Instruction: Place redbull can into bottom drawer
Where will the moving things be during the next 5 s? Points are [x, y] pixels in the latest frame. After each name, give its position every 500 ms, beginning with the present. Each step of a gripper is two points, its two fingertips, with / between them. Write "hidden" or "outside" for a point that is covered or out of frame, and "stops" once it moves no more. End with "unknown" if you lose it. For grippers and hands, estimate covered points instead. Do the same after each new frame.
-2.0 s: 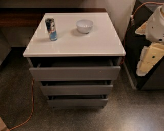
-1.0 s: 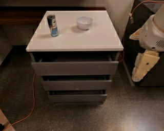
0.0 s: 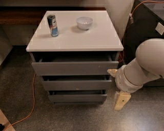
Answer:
robot gripper with yellow fingers: [108, 71]/[117, 109] [101, 77]/[111, 115] [97, 80]/[108, 117] [93, 83]/[103, 119] [86, 89]/[95, 122] [81, 92]/[89, 123] [78, 96]/[83, 126] [78, 99]/[83, 127] [78, 101]/[83, 128] [79, 103]/[84, 129] [79, 104]/[84, 129]

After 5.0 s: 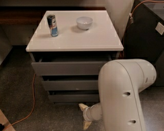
robot gripper with yellow fingers: [79, 104]/[84, 129] [80, 104]/[84, 128] [83, 101]/[86, 124] [85, 98]/[88, 120] [86, 96]/[87, 117] [86, 95]/[87, 116] [86, 94]/[87, 114] [86, 92]/[86, 111] [85, 91]/[85, 109] [85, 92]/[84, 106] [85, 93]/[84, 101]

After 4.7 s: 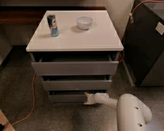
robot gripper with yellow fingers: [85, 93]/[84, 104] [85, 94]/[84, 100] [85, 94]/[85, 99] [85, 94]/[85, 99] [85, 94]/[85, 99] [85, 94]/[85, 100] [85, 95]/[85, 103] [85, 95]/[85, 102] [85, 95]/[85, 101] [85, 95]/[85, 100] [85, 96]/[85, 101]

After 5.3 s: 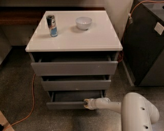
grey drawer: [77, 100] [77, 100] [77, 103] [77, 103] [77, 103] [77, 103] [77, 103] [77, 103] [77, 103] [77, 103] [77, 104]
robot gripper with yellow fingers: [84, 100]/[84, 105] [84, 101]/[84, 106] [84, 106]/[83, 112] [84, 100]/[83, 115] [83, 93]/[82, 114] [82, 94]/[81, 108] [81, 96]/[81, 103] [81, 98]/[81, 100] [83, 101]/[83, 102] [83, 103]/[83, 105] [83, 105]/[83, 107]

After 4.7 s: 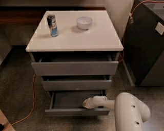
grey drawer: [77, 103] [77, 105] [77, 106] [77, 107] [77, 108] [77, 109] stops
robot gripper with yellow fingers: [83, 103]/[83, 105] [83, 106]/[83, 108] [83, 108]/[83, 110] [83, 111]/[83, 113] [83, 113]/[83, 115] [82, 115]/[82, 118] [82, 117]/[82, 119] [82, 116]/[82, 119] [82, 113]/[82, 116] [81, 106]/[81, 118] [80, 99]/[81, 120]

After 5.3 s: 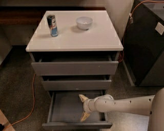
robot gripper with yellow fingers: [79, 95]/[81, 121] [79, 94]/[80, 121] [78, 89]/[79, 116] [77, 84]/[78, 112] [76, 80]/[78, 108] [75, 76]/[79, 105] [73, 73]/[79, 104] [72, 71]/[77, 103] [68, 67]/[73, 99] [63, 60]/[68, 92] [58, 49]/[63, 80]

